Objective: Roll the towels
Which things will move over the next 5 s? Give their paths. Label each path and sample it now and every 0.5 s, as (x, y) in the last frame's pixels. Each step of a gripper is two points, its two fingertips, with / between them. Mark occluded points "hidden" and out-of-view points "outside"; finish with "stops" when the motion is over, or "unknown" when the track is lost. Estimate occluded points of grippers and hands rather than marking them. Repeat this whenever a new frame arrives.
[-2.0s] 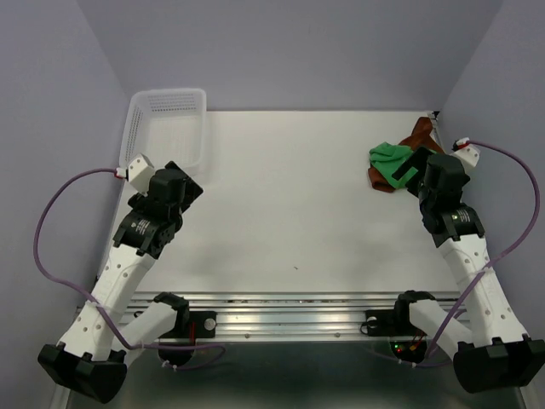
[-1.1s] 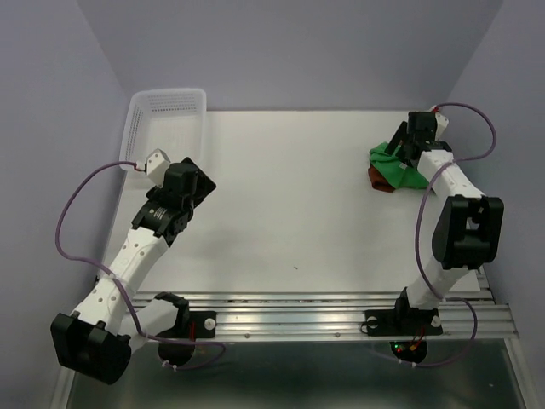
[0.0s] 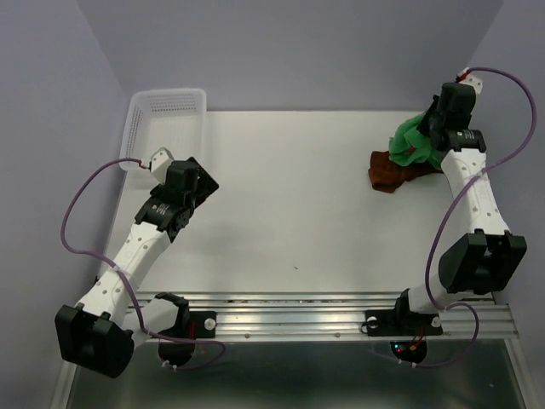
green towel: (416, 141) (351, 107) (284, 197) (288, 211) (290, 216) (290, 216) (290, 214) (291, 211) stops
robot's left gripper: (186, 200)/(210, 181) (185, 197)/(208, 178) (177, 204)/(199, 184) (196, 226)/(219, 209) (206, 228)/(229, 212) (218, 234)/(241, 219) (225, 236)/(247, 222) (245, 250)/(271, 242) (267, 250)/(290, 244) (273, 252)/(292, 246) (281, 247)/(293, 243)
robot's right gripper: (430, 122)/(430, 122) (351, 83)/(351, 83) (332, 163)/(350, 166) (351, 200)/(379, 204) (305, 243)/(330, 232) (289, 277)/(306, 258) (305, 257)/(305, 257) (345, 209)/(345, 209) (352, 214)/(352, 214) (354, 220)/(354, 220) (355, 220)/(355, 220)

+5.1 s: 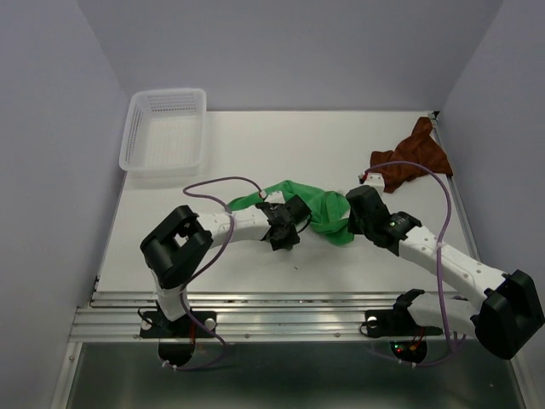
green towel: (294, 210) (294, 210) (291, 202) (311, 185) (314, 205) (312, 229) (296, 220) (294, 206) (293, 211) (292, 215) (290, 216)
robot's left gripper: (283, 246)/(292, 243) (284, 240)/(284, 240) (220, 183)/(220, 183) (190, 175)/(190, 175) (191, 183)/(191, 183) (210, 202)/(210, 202) (211, 184)/(211, 184) (214, 176)/(214, 176) (211, 188)/(211, 188) (209, 196)/(209, 196) (207, 203)/(207, 203)
robot's right gripper: (355, 220)/(355, 220) (358, 217)/(358, 217) (389, 176)/(389, 176) (422, 154)/(422, 154) (461, 170)/(461, 170) (413, 188)/(413, 188) (387, 177)/(387, 177) (377, 163)/(377, 163) (381, 176)/(381, 176) (384, 195)/(384, 195) (383, 211)/(383, 211)

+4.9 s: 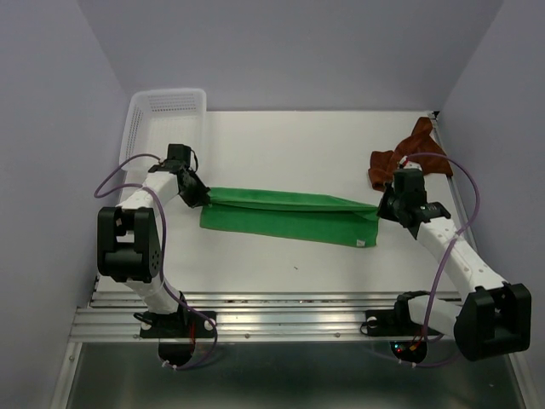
robot's left gripper: (208, 202)/(208, 202) (206, 204)/(206, 204) (205, 205)/(205, 205) (205, 217)/(205, 217) (201, 222)/(205, 219) (182, 231)/(204, 214) (204, 213)/(226, 198) (209, 221)/(232, 207) (195, 224)/(217, 209) (205, 211)/(227, 196) (217, 214)/(240, 201)
robot's right gripper: (383, 209)/(383, 209) (384, 216)/(384, 216) (385, 221)/(385, 221) (382, 231)/(382, 231) (378, 238)/(380, 239) (365, 232)/(387, 243) (344, 214)/(366, 225) (348, 214)/(371, 225) (356, 211)/(382, 218) (353, 201)/(378, 208) (353, 225)/(377, 237)

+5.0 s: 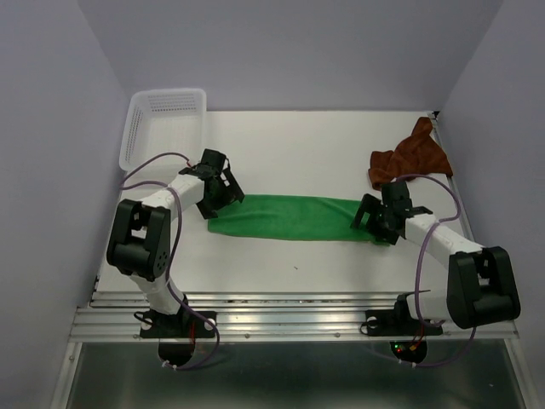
green towel: (297, 217) (297, 217) (296, 217) (295, 217) (294, 216) (294, 216) (302, 214) (321, 213) (319, 213) (309, 213) (303, 214)
robot's left gripper: (217, 214)/(240, 201) (216, 216)/(239, 203) (214, 215)/(237, 202) (213, 215)/(235, 201) (211, 214)/(234, 201) (213, 213)/(236, 200) (225, 216)/(248, 203) (256, 222)/(279, 210) (252, 216)/(276, 204) (219, 227)/(240, 212) (221, 226)/(243, 211)
robot's right gripper: (353, 225)/(377, 237) (363, 211)/(388, 223) (375, 221)/(397, 233) (381, 222)/(384, 223) (382, 222)/(382, 222) (371, 206)/(371, 206) (388, 203)/(389, 203) (409, 188)/(410, 189) (384, 183)/(385, 183) (342, 184)/(343, 184) (314, 184)/(315, 184)

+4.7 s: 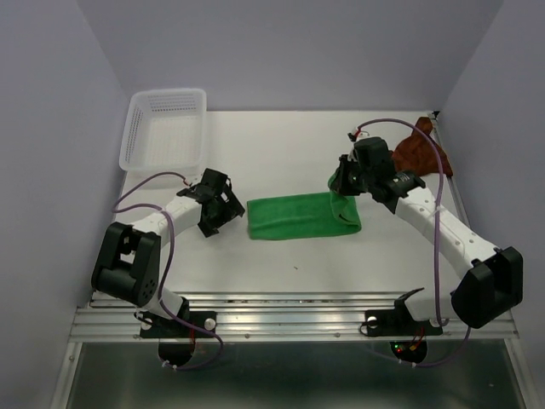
green towel: (307, 214) (300, 214) (296, 214) (292, 216) (290, 217) (288, 218) (287, 218) (287, 217) (287, 217) (289, 215) (292, 214)
robot's left gripper: (218, 230)/(240, 215) (224, 226)/(246, 212) (227, 226)/(248, 212) (227, 226)/(249, 212) (220, 225)/(242, 210) (207, 224)/(229, 208) (205, 228)/(227, 211) (228, 209)/(248, 198) (243, 201)/(245, 200) (233, 205)/(233, 205) (232, 198)/(238, 195)
robot's right gripper: (330, 186)/(331, 186) (303, 187)/(304, 186) (282, 191)/(283, 191) (268, 194)/(269, 194) (258, 200)/(259, 200) (239, 212)/(250, 209) (235, 214)/(259, 204) (290, 206)/(317, 202) (294, 204)/(319, 201) (303, 201)/(327, 201) (299, 198)/(321, 196)

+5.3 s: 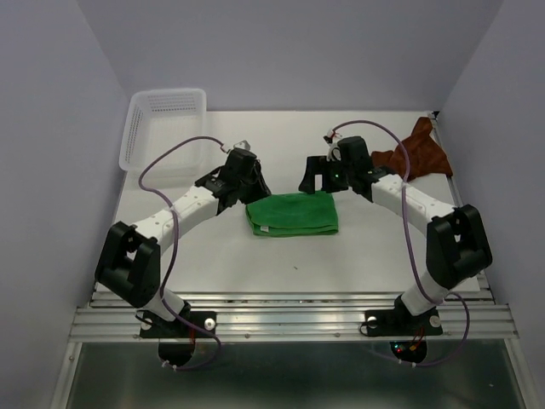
robot's left gripper: (260, 194)/(268, 191) (264, 217)/(272, 214) (272, 185)/(278, 185) (286, 181)/(291, 182) (255, 165)/(281, 164) (249, 244)/(270, 237) (267, 238)/(270, 237) (266, 240)/(267, 239) (263, 239)/(265, 238) (251, 237)/(268, 228) (242, 237)/(262, 228)
robot's right gripper: (299, 188)/(321, 186) (305, 194)/(327, 196) (292, 235)/(314, 236) (278, 242)/(303, 241) (286, 232)/(308, 214) (295, 238)/(313, 214) (295, 249)/(309, 223) (284, 261)/(293, 234) (286, 249)/(291, 238) (281, 252)/(282, 251) (282, 239)/(283, 238)

